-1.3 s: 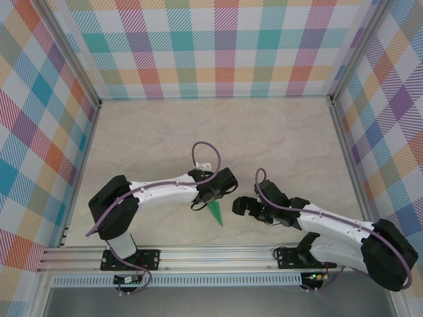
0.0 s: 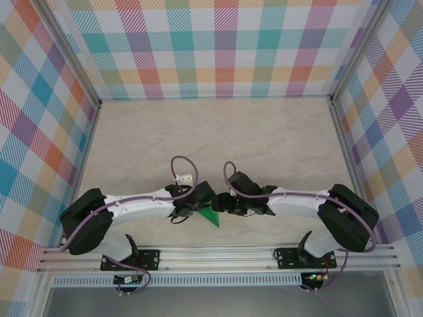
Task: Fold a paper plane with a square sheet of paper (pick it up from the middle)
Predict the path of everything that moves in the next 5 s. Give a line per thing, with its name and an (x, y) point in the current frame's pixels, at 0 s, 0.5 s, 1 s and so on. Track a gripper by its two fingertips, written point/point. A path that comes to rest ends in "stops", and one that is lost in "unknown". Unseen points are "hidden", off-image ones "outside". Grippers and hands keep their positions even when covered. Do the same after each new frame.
green paper plane: (208, 205) (205, 205) (203, 205) (201, 205) (201, 205) (205, 203) (214, 187) (218, 182) (224, 175) (228, 170) (229, 169)
robot's left gripper: (189, 200)/(190, 199) (186, 200)/(187, 199) (185, 200)/(187, 200) (185, 201)/(186, 200) (181, 201)/(185, 200) (174, 199)/(181, 196) (168, 200)/(176, 197) (161, 201)/(170, 198) (160, 203)/(169, 199) (162, 203)/(174, 199) (165, 201)/(180, 197)
robot's right gripper: (213, 207)/(225, 209) (202, 209)/(212, 209) (199, 212)/(209, 211) (199, 212)/(205, 211) (200, 212)/(206, 211) (206, 210)/(207, 210) (219, 191)/(220, 191) (218, 191)/(221, 191) (220, 185)/(221, 185) (233, 175)/(234, 175) (229, 178)/(236, 177)

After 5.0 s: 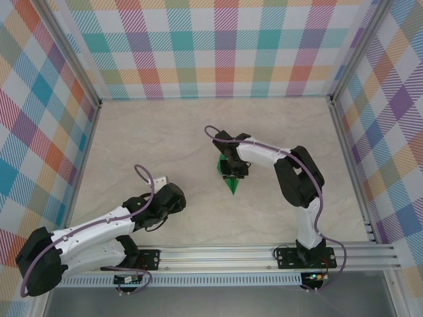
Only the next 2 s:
robot's left gripper: (165, 201)/(179, 197) (162, 195)/(184, 191) (127, 176)/(150, 167) (125, 171)/(148, 166) (135, 161)/(158, 159)
robot's right gripper: (229, 178)/(235, 178) (240, 152)/(262, 152) (282, 157)/(308, 157) (281, 159)/(304, 160) (276, 156)/(298, 155)

